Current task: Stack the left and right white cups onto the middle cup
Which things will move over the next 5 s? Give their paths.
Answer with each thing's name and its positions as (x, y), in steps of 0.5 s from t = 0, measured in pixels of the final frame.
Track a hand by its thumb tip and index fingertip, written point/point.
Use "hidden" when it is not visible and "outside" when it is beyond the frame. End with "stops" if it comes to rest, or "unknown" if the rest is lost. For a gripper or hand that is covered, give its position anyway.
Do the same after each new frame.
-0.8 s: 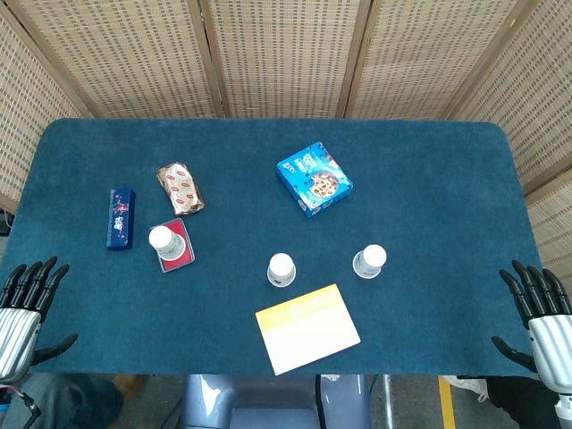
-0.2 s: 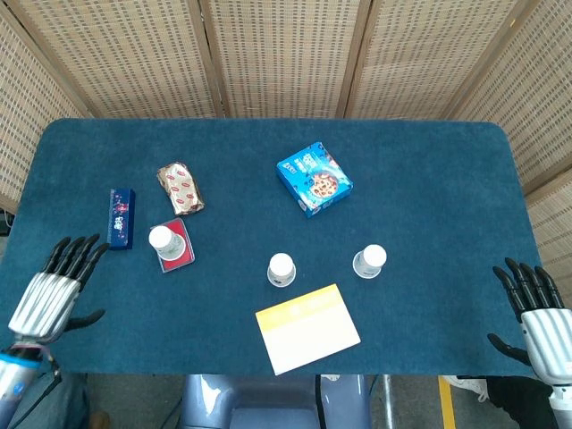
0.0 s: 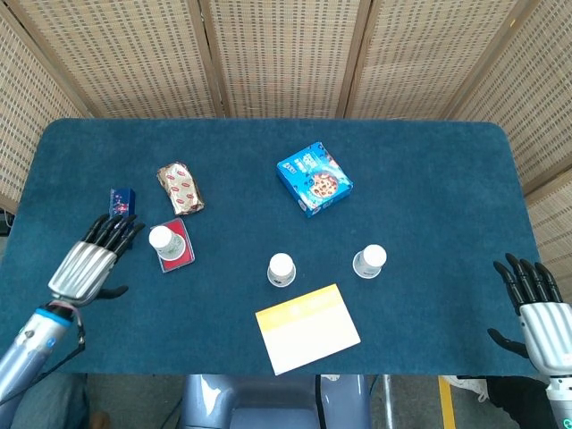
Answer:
white paper cup: (167, 242) (167, 242) (167, 242) (172, 239) (223, 248) (275, 260) (283, 266) stops
left robot hand: (128, 288)/(144, 224) (146, 265)/(169, 213) (156, 256)/(176, 216) (165, 251)/(176, 221) (214, 260)/(230, 233) (263, 271)/(286, 246) (272, 274)/(305, 240) (220, 249)/(242, 191) (128, 247)/(121, 181) (92, 261)/(78, 193) (96, 265)/(83, 196)
right robot hand: (489, 330)/(494, 262) (492, 325)/(499, 258) (496, 322)/(504, 255) (498, 320)/(508, 253) (505, 317)/(520, 250) (513, 315)/(531, 247) (514, 315)/(532, 247) (499, 309)/(509, 242) (445, 299)/(438, 244) (395, 286)/(375, 244) (379, 278)/(361, 244)

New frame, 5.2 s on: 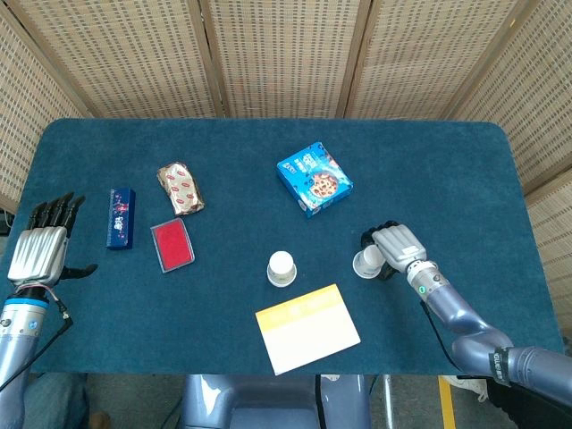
white paper cup: (369, 261) (366, 260) (332, 252) (288, 255) (286, 258) (283, 258) (282, 256) (282, 258) (281, 266) stops
left robot hand: (97, 265)/(85, 197) (102, 267)/(91, 199) (103, 269)/(94, 201) (104, 273)/(97, 204) (103, 272)/(95, 203) (103, 272)/(95, 203) (105, 273)/(98, 204) (106, 276)/(100, 207) (105, 276)/(97, 206) (98, 278)/(86, 209) (86, 295)/(69, 227)
right robot hand: (379, 277)/(362, 246) (374, 272)/(363, 245) (343, 265)/(328, 236) (299, 266)/(280, 238) (298, 271)/(279, 242) (294, 271)/(272, 238) (307, 278)/(270, 220) (325, 290)/(290, 241) (318, 293)/(280, 248) (364, 264)/(336, 211) (437, 282)/(427, 220)

